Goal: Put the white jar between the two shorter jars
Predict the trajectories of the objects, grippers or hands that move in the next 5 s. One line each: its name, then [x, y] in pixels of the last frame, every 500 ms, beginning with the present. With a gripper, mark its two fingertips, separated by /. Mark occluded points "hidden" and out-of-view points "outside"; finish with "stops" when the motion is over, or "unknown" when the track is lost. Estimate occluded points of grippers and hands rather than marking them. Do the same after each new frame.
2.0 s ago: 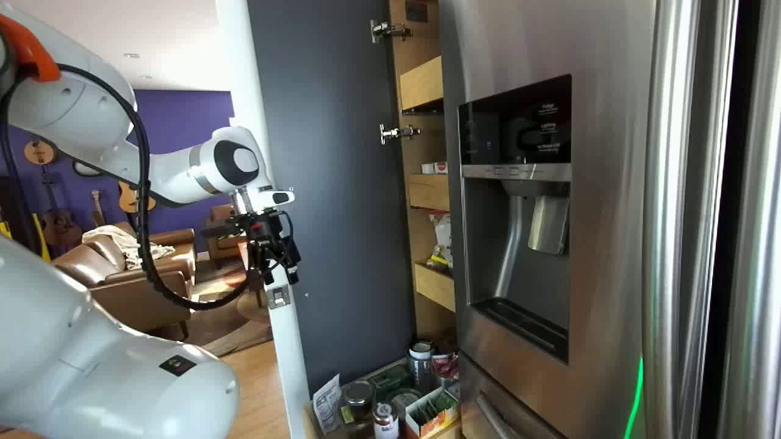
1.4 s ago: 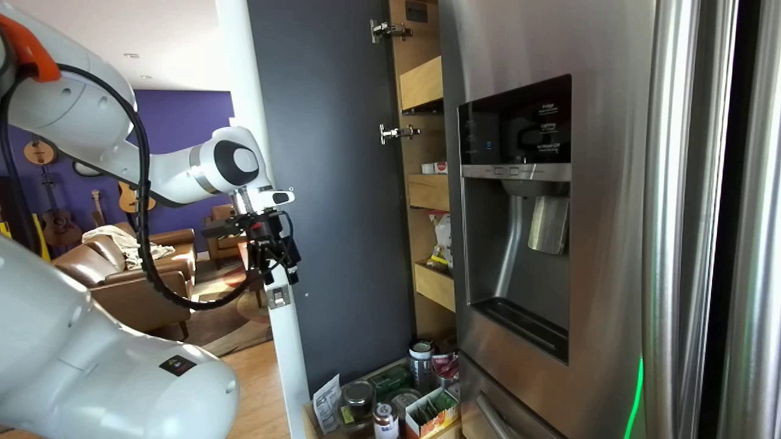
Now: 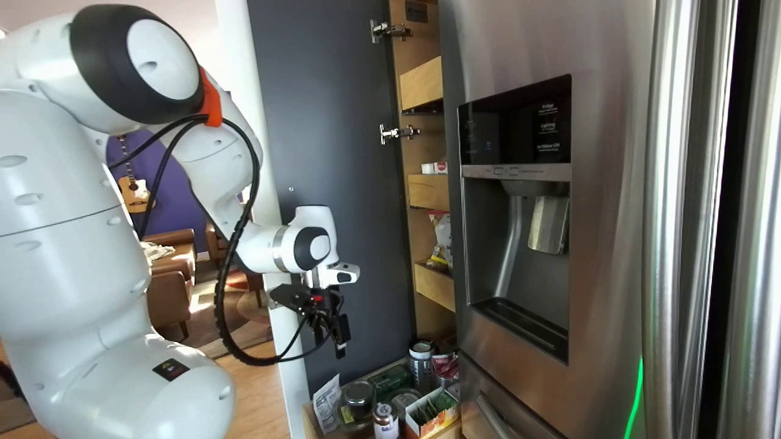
gripper: [341, 357]/[321, 346] [364, 393]/[342, 380] [371, 404]/[349, 392] [386, 398]/[363, 385] [392, 408]/[369, 394] [395, 411]/[371, 396] [397, 419]/[374, 404] [396, 426]/[376, 414] [390, 424]/[371, 412] [385, 420]/[367, 407] [387, 418]/[369, 406]

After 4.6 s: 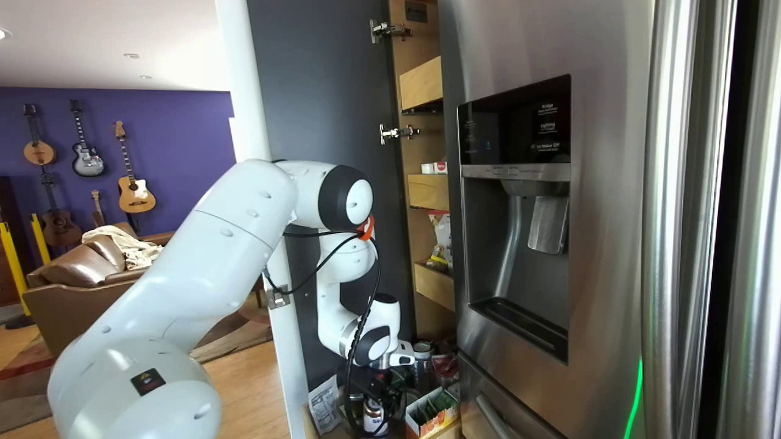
white jar: [376, 418] [377, 412] [379, 405] [380, 403] [382, 407] [387, 408] [395, 402] [398, 397] [395, 394] [392, 397] [393, 400]
gripper: [386, 420]/[367, 407] [388, 416]/[369, 404] [396, 394]/[377, 382] [392, 393]/[373, 381] [394, 399]/[375, 386] [398, 401]/[380, 389] [406, 396]/[388, 385] [409, 392]/[391, 381] [404, 390]/[386, 381] stops

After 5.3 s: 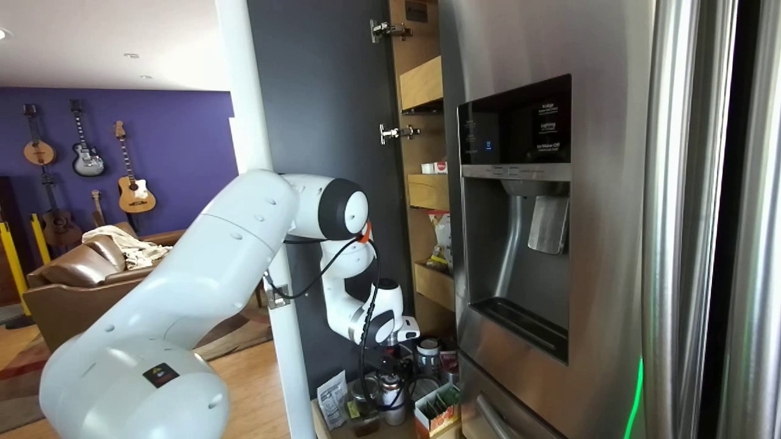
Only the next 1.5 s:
gripper: [402, 385]/[379, 373] [393, 378]/[370, 365] [380, 361]/[358, 348] [367, 334]/[345, 323]

